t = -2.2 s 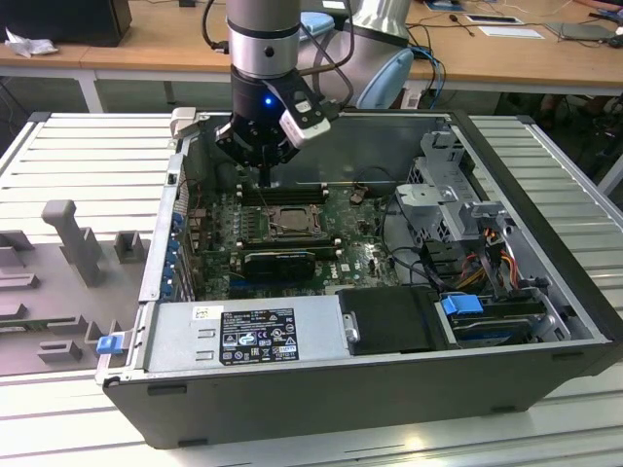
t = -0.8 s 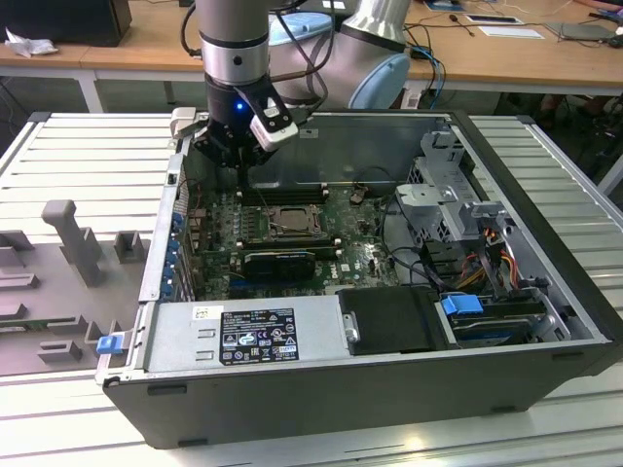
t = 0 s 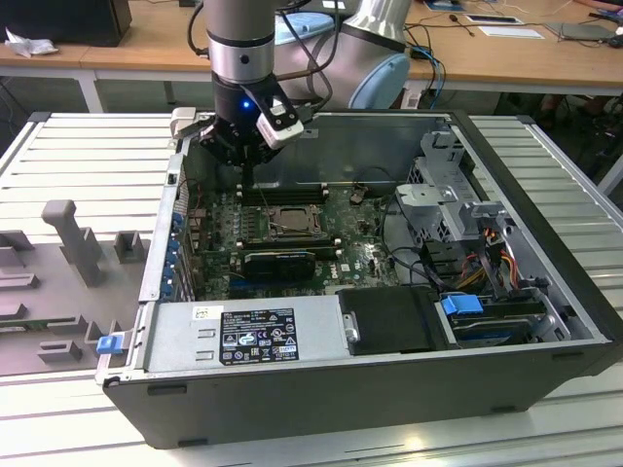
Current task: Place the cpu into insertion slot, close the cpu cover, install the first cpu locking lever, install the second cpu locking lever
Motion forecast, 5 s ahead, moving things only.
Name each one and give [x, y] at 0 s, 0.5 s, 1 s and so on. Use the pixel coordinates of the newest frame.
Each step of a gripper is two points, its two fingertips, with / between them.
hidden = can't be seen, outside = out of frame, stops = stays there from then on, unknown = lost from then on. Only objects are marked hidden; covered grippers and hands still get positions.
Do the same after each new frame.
first metal CPU locking lever: [264, 197] [265, 197] [266, 197] [266, 197] [267, 197] [268, 197] [269, 197] [273, 197] [277, 197] [282, 198] [287, 198]
gripper: [249, 184]/[248, 184] [252, 184]/[252, 184] [255, 184]/[255, 184] [257, 184]/[257, 184] [259, 184]/[259, 184] [261, 184]/[260, 184] [262, 184]/[262, 184] [266, 184]/[265, 184] [268, 184]/[268, 184] [271, 184]/[271, 184] [276, 184]/[276, 184]

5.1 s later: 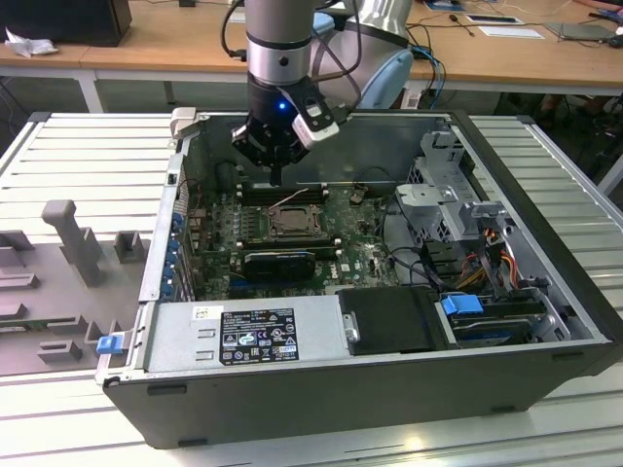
gripper: [278, 185]/[277, 185] [283, 190]/[283, 190] [289, 192]/[289, 192] [293, 192]/[293, 192] [295, 194]/[295, 194] [298, 195]/[297, 195] [299, 197]/[299, 197] [300, 199]/[300, 199] stops

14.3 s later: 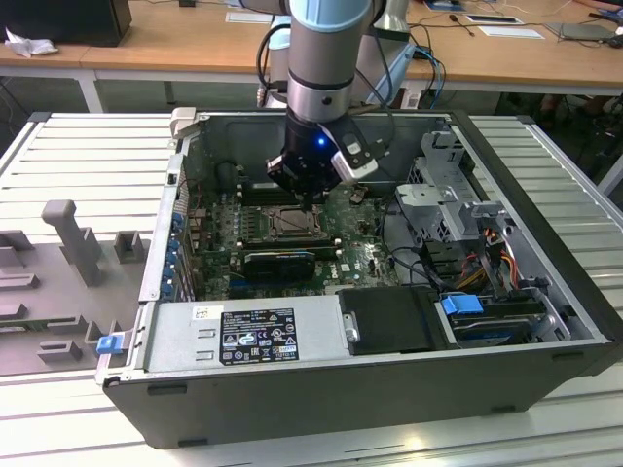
gripper: [306, 210]/[306, 210] [306, 212]/[306, 212] [307, 213]/[306, 214] [307, 215]/[307, 215] [307, 216]/[307, 216] [307, 213]/[307, 213] [308, 215]/[307, 215] [309, 222]/[308, 222] [307, 226]/[307, 226] [294, 225]/[294, 225] [284, 231]/[284, 231]

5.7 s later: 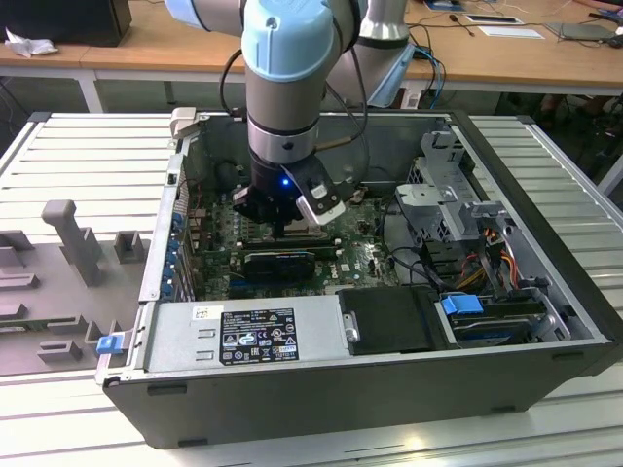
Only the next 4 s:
gripper: [278, 235]/[278, 235] [276, 236]/[275, 236] [272, 235]/[271, 235] [269, 237]/[268, 237] [268, 238]/[268, 238] [268, 238]/[268, 238] [267, 237]/[266, 237] [266, 236]/[265, 236] [266, 231]/[265, 231]

